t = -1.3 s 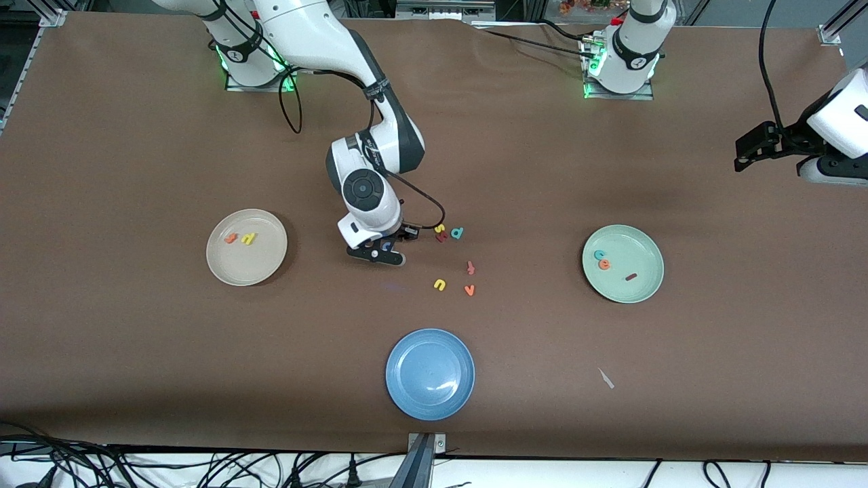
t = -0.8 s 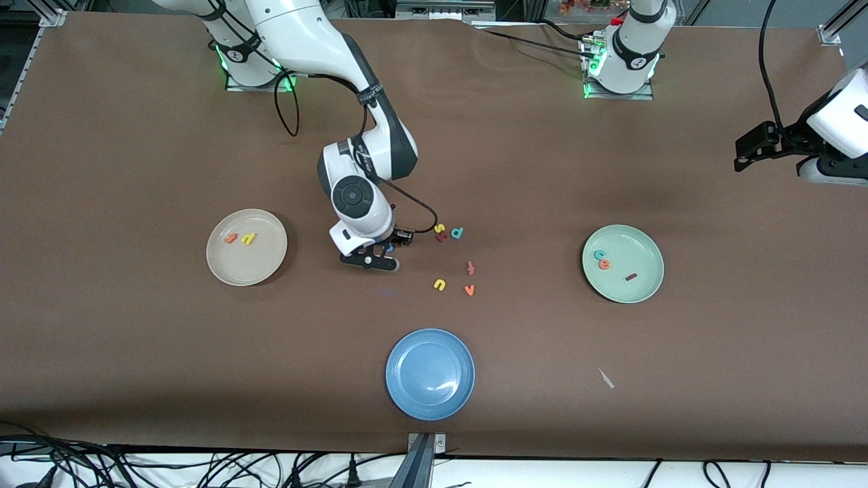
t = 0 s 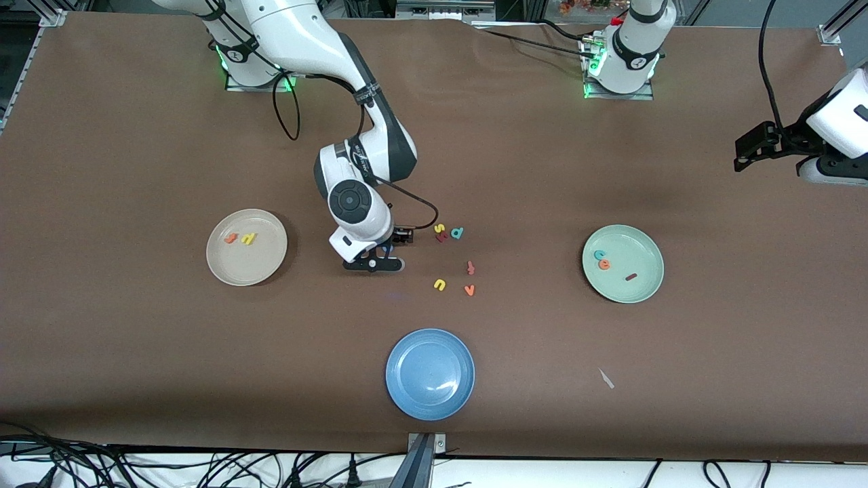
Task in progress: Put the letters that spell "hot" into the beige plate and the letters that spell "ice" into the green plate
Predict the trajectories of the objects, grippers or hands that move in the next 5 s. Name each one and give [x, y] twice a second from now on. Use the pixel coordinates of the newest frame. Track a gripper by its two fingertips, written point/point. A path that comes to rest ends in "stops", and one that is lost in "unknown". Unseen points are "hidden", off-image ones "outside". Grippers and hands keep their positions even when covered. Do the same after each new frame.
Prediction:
robot's right gripper: [375, 241]/[402, 241] [370, 245]/[397, 245] [369, 248]/[396, 249] [374, 250]/[400, 250] [378, 249]/[400, 249] [380, 249]/[397, 249] [382, 249]/[395, 250] [384, 249]/[394, 249] [381, 247]/[392, 247] [304, 257]/[315, 256] [252, 251]/[263, 249]

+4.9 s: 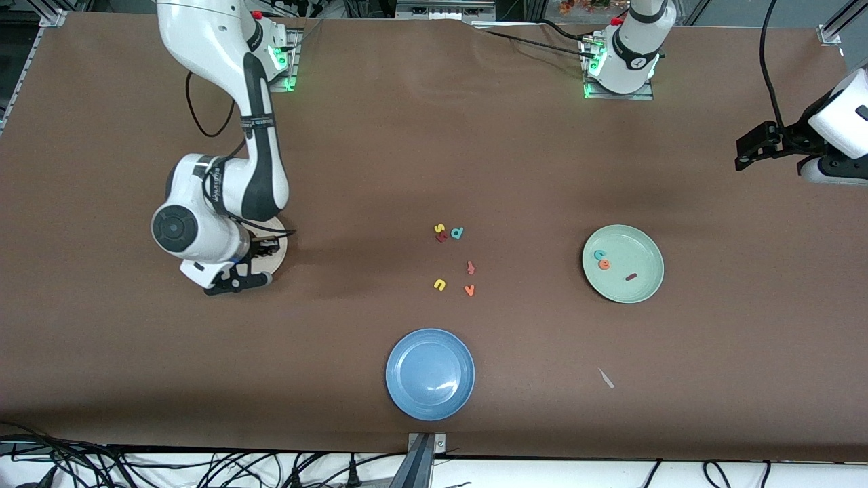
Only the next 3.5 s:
robot's right gripper: [257, 254]/[268, 252] [241, 247]/[270, 243] [249, 249]/[287, 249] [249, 254]/[289, 256] [172, 241]/[215, 240] [120, 183]/[172, 180] [115, 167]/[166, 164] [104, 158]/[154, 157]

